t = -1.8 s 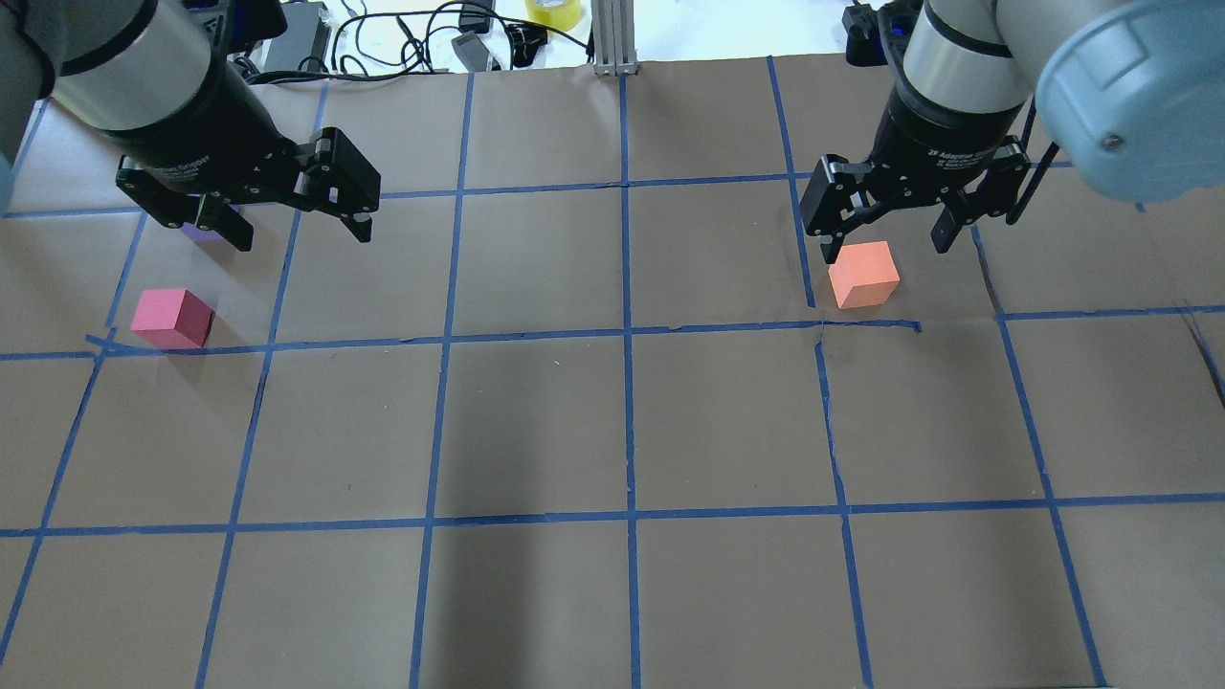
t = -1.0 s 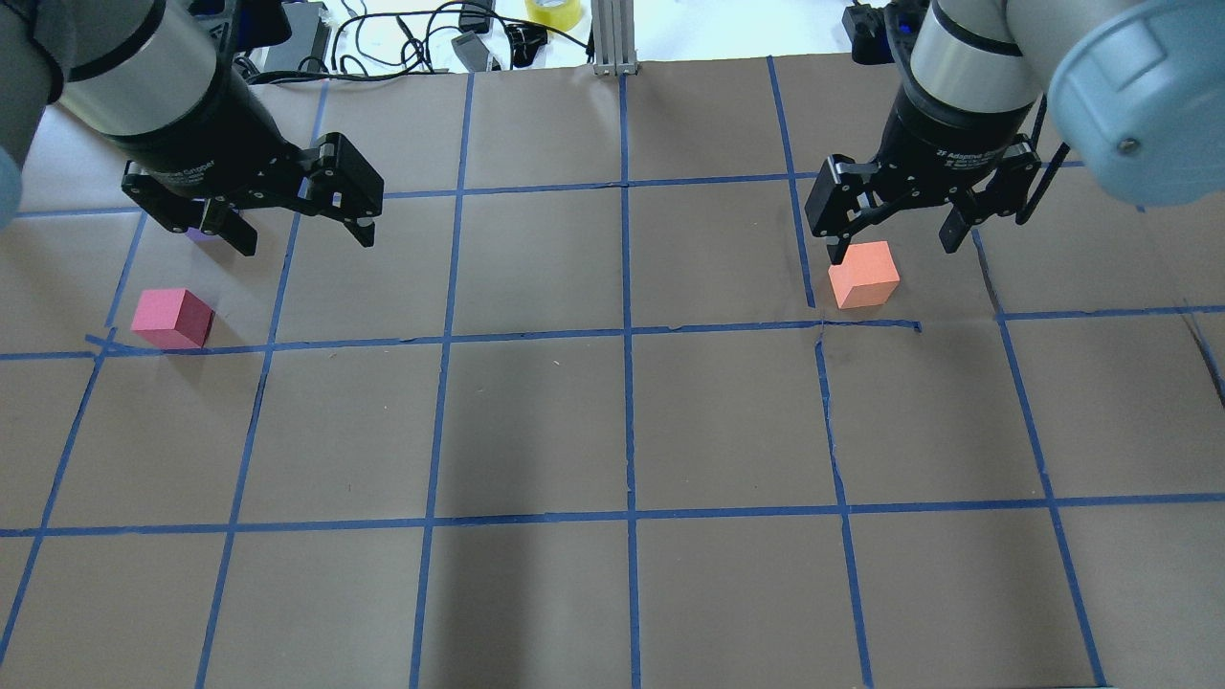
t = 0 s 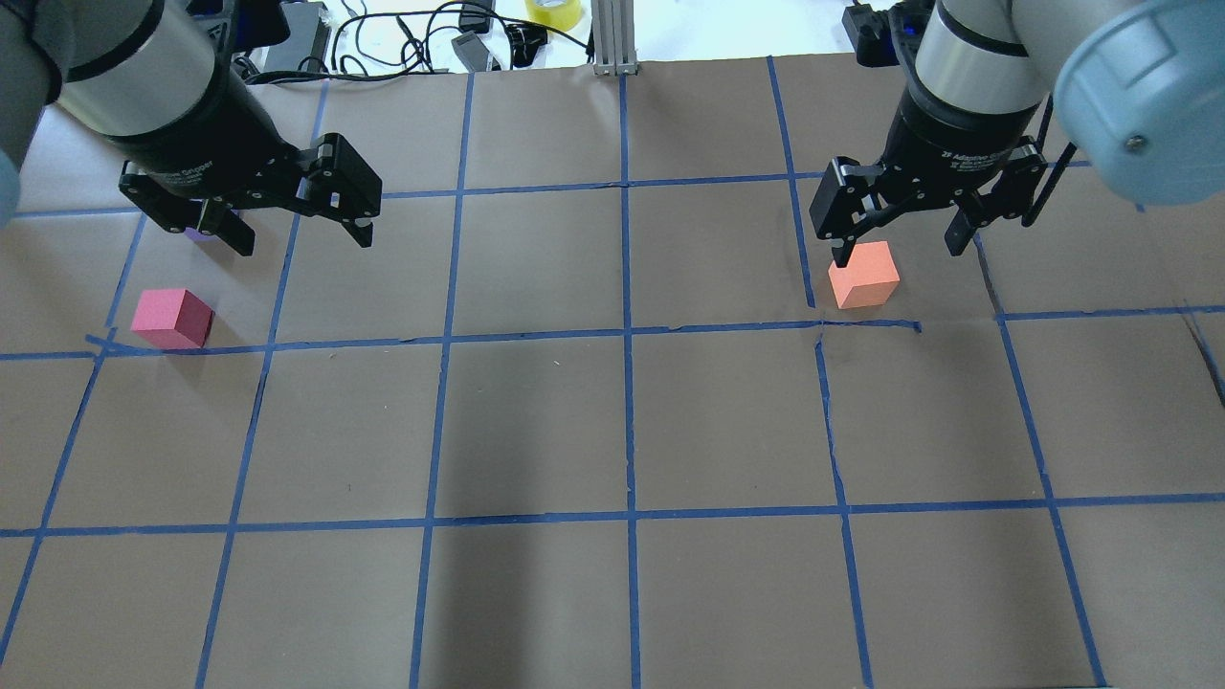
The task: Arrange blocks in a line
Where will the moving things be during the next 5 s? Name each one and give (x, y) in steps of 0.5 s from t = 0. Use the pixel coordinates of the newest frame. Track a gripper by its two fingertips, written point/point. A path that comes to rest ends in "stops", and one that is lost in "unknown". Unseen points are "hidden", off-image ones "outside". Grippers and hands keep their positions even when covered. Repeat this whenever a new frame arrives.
orange block: (863, 274) (863, 274) (863, 274) (863, 274) (863, 274) (863, 274) (863, 274) (864, 274) (867, 274) (836, 246) (772, 232)
robot's right gripper: (843, 258)/(947, 248) (877, 245)/(981, 240) (907, 220)/(1007, 218) (885, 216)/(971, 209) (857, 234)/(930, 225) (846, 253)/(913, 241) (841, 261)/(905, 248) (837, 263)/(900, 251) (842, 270)/(887, 262) (844, 245)/(883, 240) (750, 219)/(791, 218)

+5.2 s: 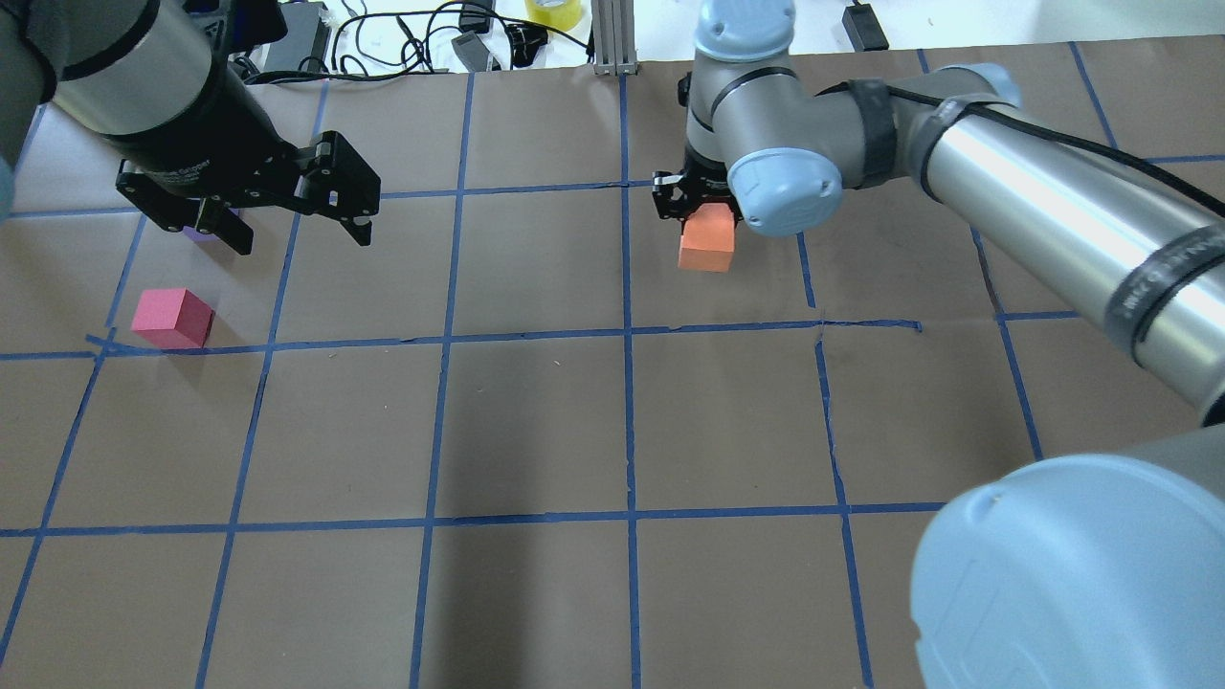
orange block: (706, 237) (628, 249) (602, 259) (594, 268) stops
robot's left gripper: (255, 245)/(363, 235) (256, 246)/(364, 236) (256, 245)/(364, 236) (256, 245)/(363, 236) (258, 244)/(365, 234) (271, 243)/(376, 236) (308, 237)/(403, 232) (375, 205)/(455, 202) (456, 187)/(527, 183) (524, 218)/(590, 214) (555, 228)/(619, 223)
robot's right gripper: (685, 227)/(726, 227) (606, 241)/(645, 238) (582, 254)/(619, 248) (576, 263)/(616, 256) (565, 248)/(631, 241) (626, 217)/(703, 212) (751, 211)/(842, 203) (802, 253)/(897, 244) (820, 245)/(917, 234) (821, 228)/(917, 218) (823, 220)/(921, 209)

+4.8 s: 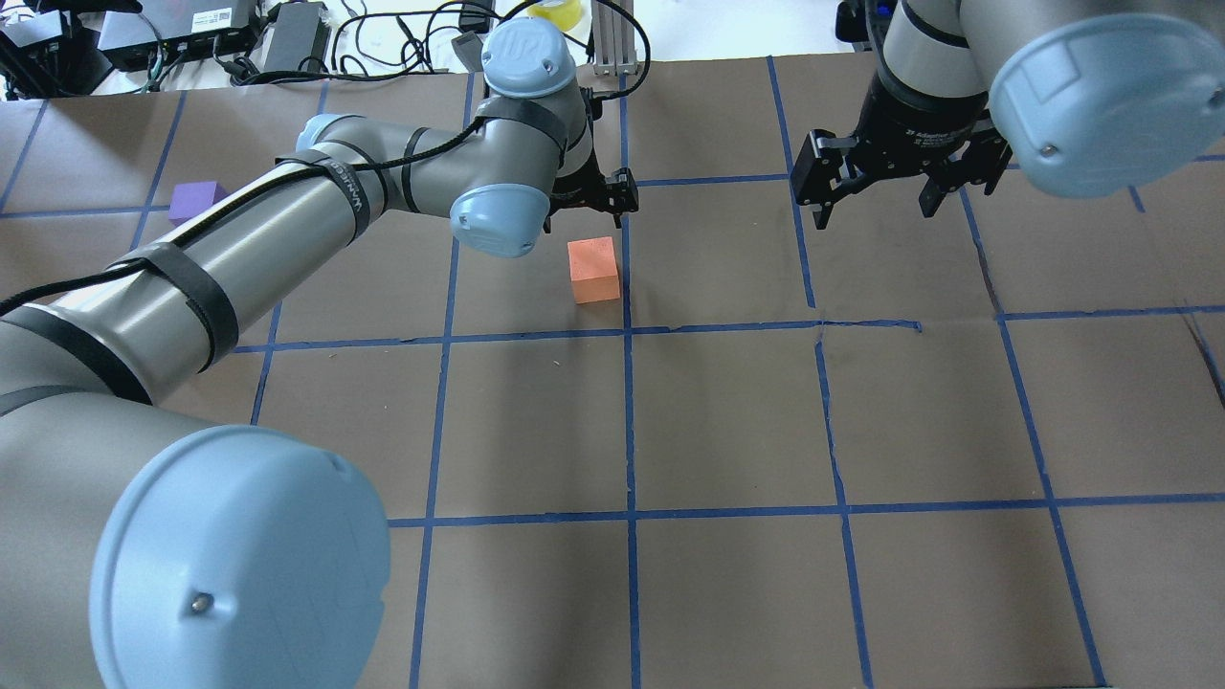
orange block: (593, 270) (593, 270) (592, 268) (590, 267) (538, 259) (413, 243) (288, 227) (194, 218) (166, 224) (169, 231) (173, 238)
robot's left gripper: (551, 224)/(615, 218) (557, 245)/(620, 240) (557, 263)/(617, 260) (570, 267)/(609, 265) (565, 246)/(600, 247) (448, 209)/(483, 210) (269, 212)/(306, 207) (167, 216)/(202, 211) (149, 220)/(184, 217) (155, 229)/(189, 228) (159, 234)/(193, 233)

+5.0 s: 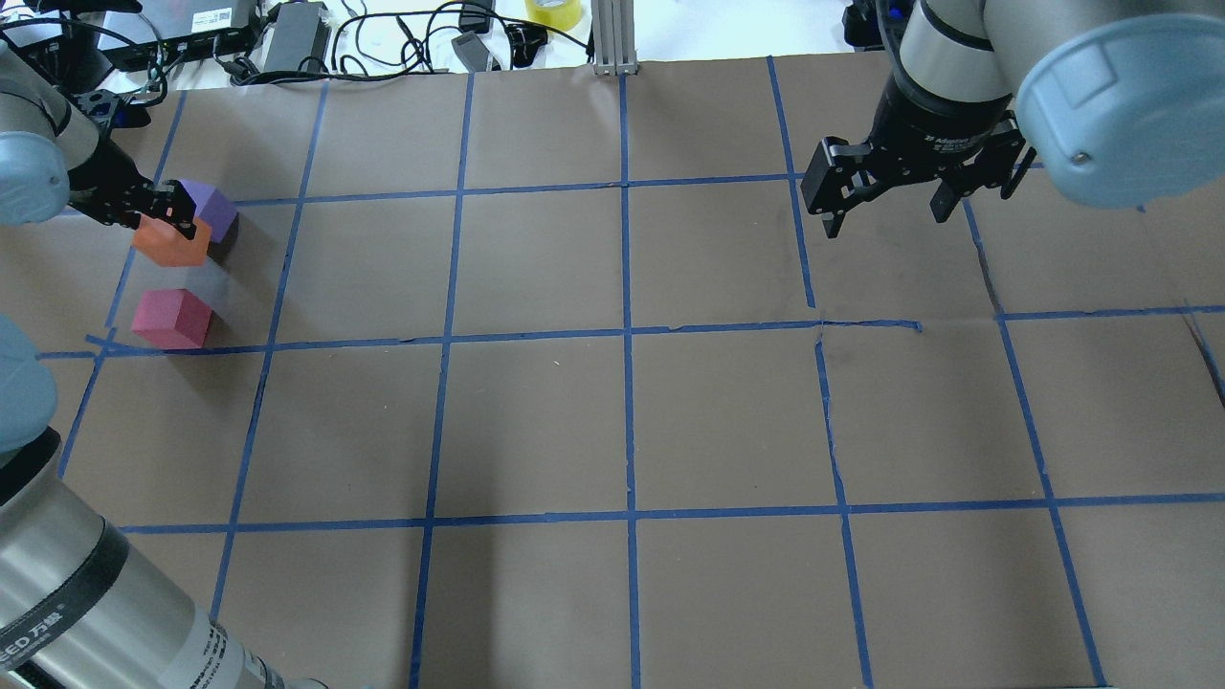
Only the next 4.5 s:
orange block: (172, 237) (186, 254) (191, 261) stops
robot's left gripper: (159, 233)/(192, 232) (177, 254)/(209, 252) (179, 256)/(211, 255) (178, 258)/(210, 256) (155, 255)/(214, 253) (122, 241)/(187, 238) (46, 216)/(126, 213) (32, 222)/(117, 216) (155, 206)/(243, 191) (290, 221)/(382, 201)
robot's right gripper: (833, 228)/(932, 215) (833, 228)/(932, 214) (833, 228)/(932, 215) (833, 228)/(932, 215) (833, 228)/(932, 215) (833, 228)/(932, 215) (833, 228)/(932, 214) (833, 228)/(932, 215) (851, 241)/(953, 226) (854, 240)/(957, 226)

